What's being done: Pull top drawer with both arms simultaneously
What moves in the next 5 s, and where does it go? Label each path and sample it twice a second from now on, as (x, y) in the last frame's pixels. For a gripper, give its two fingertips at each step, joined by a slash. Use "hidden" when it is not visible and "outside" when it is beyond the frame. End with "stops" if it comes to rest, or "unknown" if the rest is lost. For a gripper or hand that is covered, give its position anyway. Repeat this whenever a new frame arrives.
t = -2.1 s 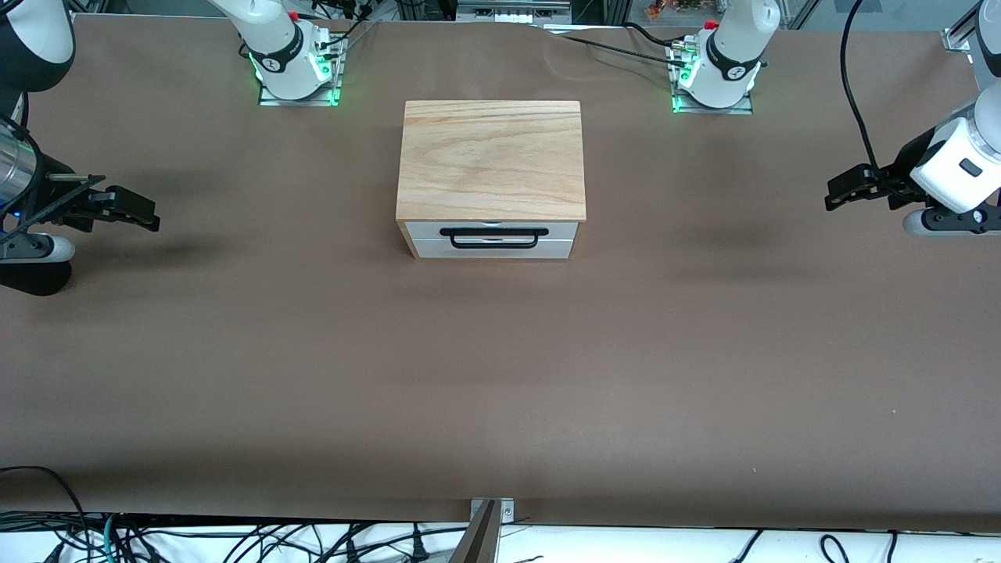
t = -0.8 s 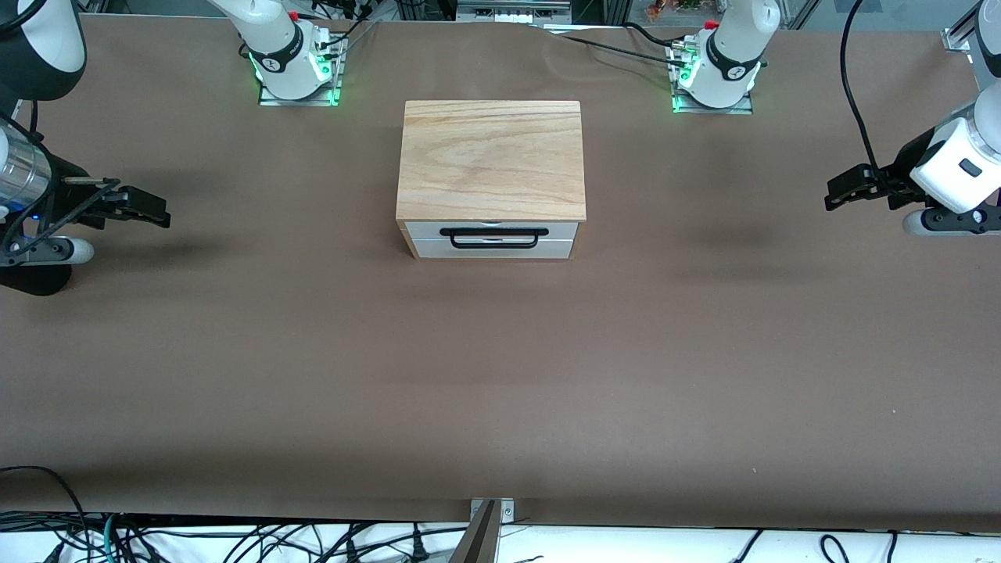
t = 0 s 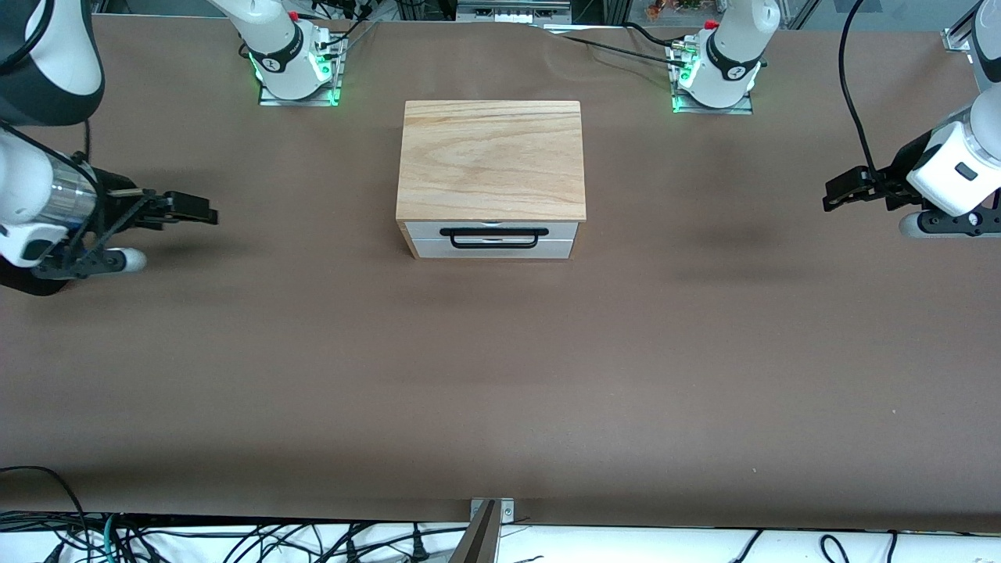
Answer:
robot's left gripper: (826, 204)/(884, 204) (819, 222)/(875, 222) (778, 253)/(827, 253) (696, 270)/(730, 271) (649, 267)/(666, 275) (621, 267)/(622, 280) (587, 254)/(580, 269) (556, 250)/(552, 266) (529, 244)/(528, 258) (524, 233)/(525, 246) (523, 234)/(523, 242)
robot's right gripper: (165, 225)/(215, 219) (269, 229)/(296, 211) (354, 238)/(355, 216) (417, 241)/(413, 222) (445, 239)/(443, 226) (457, 239)/(456, 227) (461, 239)/(461, 231) (463, 240)/(463, 235) stops

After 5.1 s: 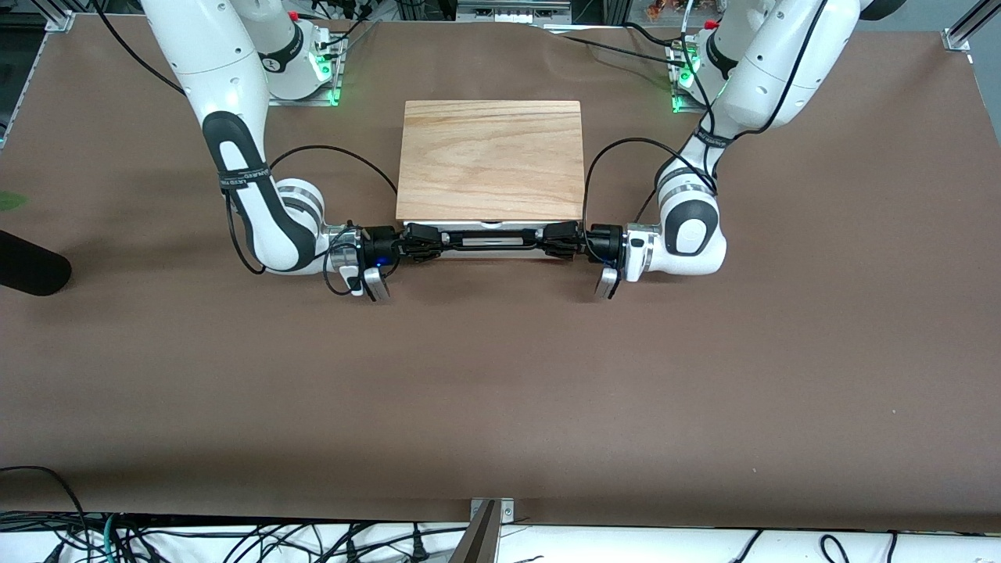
white-fronted wooden drawer with black handle: (493, 180) (493, 180) (493, 180) (493, 180) (493, 184) (493, 195) (493, 208) (493, 217) (493, 226) (493, 234) (493, 238)
robot's left gripper: (523, 235)/(523, 241) (523, 235)/(523, 241) (523, 235)/(523, 242) (523, 235)/(523, 242) (523, 240)/(523, 247) (524, 251)/(523, 258) (525, 267)/(524, 273) (529, 282)/(529, 286) (529, 289)/(529, 292) (529, 298)/(529, 300) (530, 302)/(530, 304)
robot's right gripper: (464, 242)/(464, 238) (464, 242)/(464, 238) (464, 242)/(464, 238) (464, 242)/(464, 238) (464, 247)/(464, 243) (464, 257)/(464, 254) (464, 273)/(464, 270) (464, 284)/(464, 281) (463, 291)/(464, 288) (463, 300)/(463, 297) (464, 304)/(464, 297)

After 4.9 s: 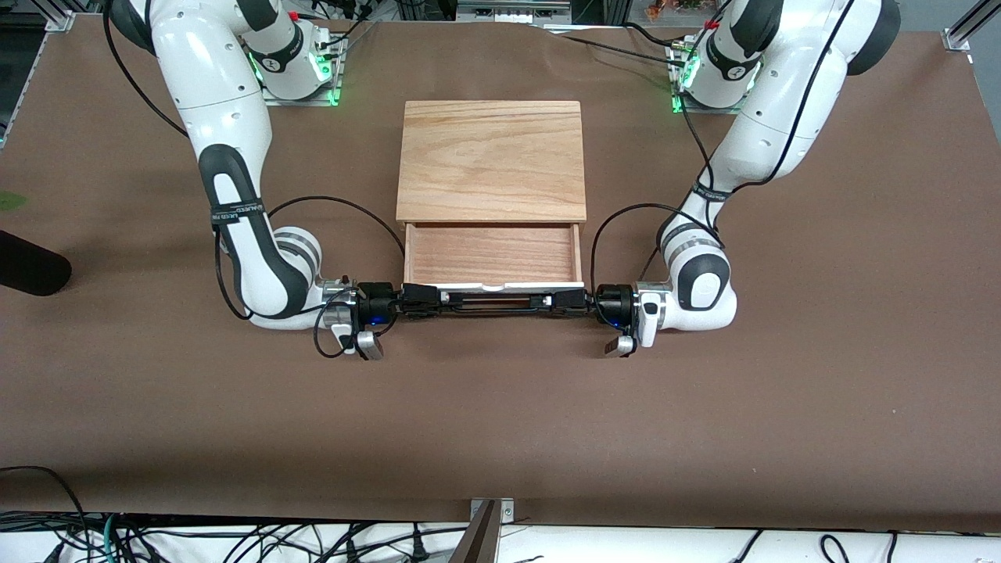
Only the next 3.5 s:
robot's left gripper: (530, 302)/(529, 304) (542, 309)/(541, 313) (560, 316)/(558, 318) (598, 298)/(604, 302) (669, 240)/(698, 249) (764, 176)/(814, 185) (831, 166)/(895, 169) (827, 165)/(890, 163)
robot's right gripper: (464, 304)/(464, 298) (451, 311)/(448, 295) (423, 317)/(425, 297) (336, 317)/(357, 294) (213, 289)/(257, 266) (155, 237)/(214, 224) (97, 207)/(157, 209) (91, 198)/(152, 200)

